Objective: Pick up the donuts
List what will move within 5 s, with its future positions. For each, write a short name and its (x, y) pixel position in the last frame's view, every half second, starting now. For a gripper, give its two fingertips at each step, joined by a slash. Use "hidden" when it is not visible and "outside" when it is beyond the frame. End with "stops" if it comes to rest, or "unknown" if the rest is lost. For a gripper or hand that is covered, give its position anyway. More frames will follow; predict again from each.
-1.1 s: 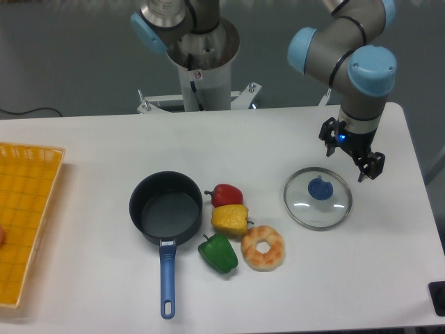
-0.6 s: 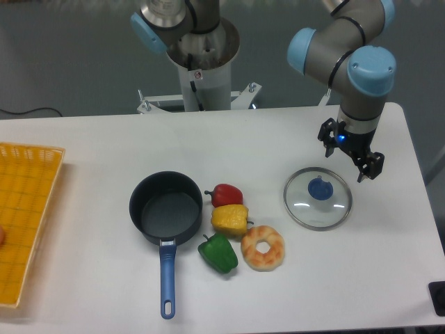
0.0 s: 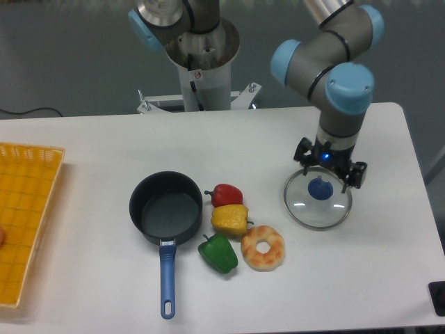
glazed orange donut: (263, 248) (263, 248) (263, 248) (263, 248) (263, 248) (263, 248) (264, 248) (265, 249) (267, 249) (266, 245) (267, 230)
gripper: (343, 190)/(307, 174) (318, 204)/(283, 191) (305, 224)/(269, 215) (299, 233)/(263, 227) (301, 241)/(264, 238) (297, 245)/(266, 242) (295, 245)/(268, 243) (288, 245)/(272, 244) (283, 245)/(276, 245) (285, 242)/(277, 242) (283, 229)/(274, 228)

